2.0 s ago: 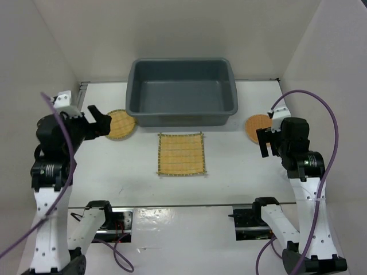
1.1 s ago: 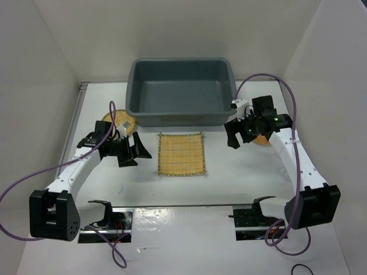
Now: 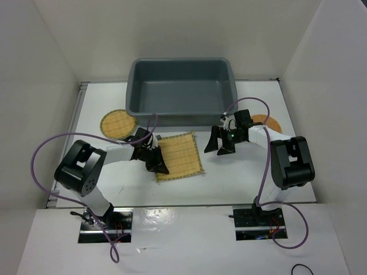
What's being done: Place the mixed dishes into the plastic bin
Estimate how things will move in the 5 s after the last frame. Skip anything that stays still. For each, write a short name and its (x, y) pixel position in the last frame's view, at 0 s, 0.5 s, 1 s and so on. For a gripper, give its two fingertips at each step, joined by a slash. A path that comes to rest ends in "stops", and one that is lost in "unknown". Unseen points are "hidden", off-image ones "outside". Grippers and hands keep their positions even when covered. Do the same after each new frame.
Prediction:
square bamboo tray: (177, 157) (175, 157) (172, 162) (172, 164) (174, 167) (175, 172) (174, 175) (178, 181) (185, 178) (190, 174) (192, 171)
robot's left gripper: (168, 173)/(168, 173) (171, 174)/(171, 174) (158, 179)/(158, 179) (163, 185)/(163, 185) (171, 186)/(171, 186) (176, 193)/(176, 193) (174, 184)/(174, 184) (158, 162)/(159, 162) (151, 177)/(154, 177) (159, 187)/(159, 187) (171, 188)/(171, 188)
robot's right gripper: (205, 151)/(217, 154) (192, 161)/(203, 161) (192, 162)/(202, 161) (192, 163)/(201, 162) (190, 166)/(198, 165) (195, 168)/(196, 167) (197, 169)/(197, 169) (197, 165)/(197, 165) (203, 157)/(203, 157) (206, 155)/(206, 155) (207, 154)/(207, 153)

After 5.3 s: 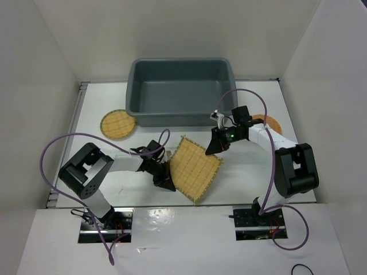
square bamboo tray: (193, 170) (197, 167) (194, 132) (190, 93) (194, 83) (199, 77) (200, 86) (193, 93) (189, 96) stops
robot's left gripper: (175, 189)/(175, 189) (179, 186)/(179, 186) (165, 163)/(165, 163) (153, 172)/(153, 172) (153, 171)/(153, 171) (152, 170)/(152, 170) (152, 171)/(152, 171) (151, 168)/(151, 168) (148, 165)/(148, 165) (147, 168)/(147, 168) (148, 169)/(148, 169)
robot's right gripper: (205, 153)/(207, 153) (207, 156)/(207, 156) (208, 147)/(208, 146) (207, 86)/(207, 86) (207, 71)/(208, 71) (213, 75)/(214, 75) (211, 82)/(212, 83) (205, 91)/(211, 95) (211, 80)/(222, 85) (285, 89)/(298, 92) (274, 114)/(288, 116)

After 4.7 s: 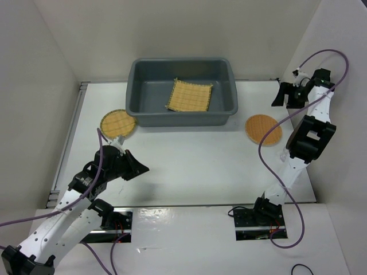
round orange woven plate: (263, 129) (263, 129) (256, 130) (244, 135) (265, 101) (249, 47) (214, 66) (188, 83) (193, 89) (192, 94) (193, 95)
robot's left gripper: (148, 168)/(148, 168) (148, 169)/(148, 169) (148, 169)/(148, 169) (147, 170)/(147, 170) (148, 171)/(148, 171) (148, 171)/(148, 171) (146, 173)/(146, 173) (147, 174)/(147, 174) (142, 163)/(144, 161) (126, 135)/(140, 122) (99, 138)/(107, 119)
robot's right gripper: (273, 105)/(286, 107) (271, 126)/(285, 128) (265, 131)/(270, 133) (259, 136)/(259, 136) (281, 100)/(281, 100) (265, 47)/(265, 47) (194, 78)/(194, 78) (202, 82)/(202, 82) (205, 87)/(206, 87) (204, 88)/(213, 88) (219, 47)/(234, 41)

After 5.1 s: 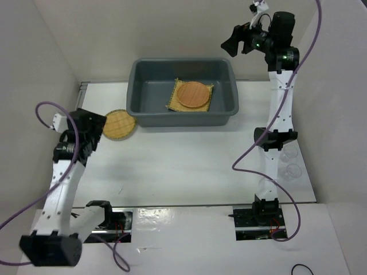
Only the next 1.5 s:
robot's left gripper: (96, 137)/(103, 117) (96, 136)/(99, 119) (104, 140)/(108, 125) (112, 134)/(113, 128)
robot's right gripper: (220, 46)/(235, 38) (228, 56)/(246, 45) (231, 57)/(249, 47) (231, 59)/(249, 51)

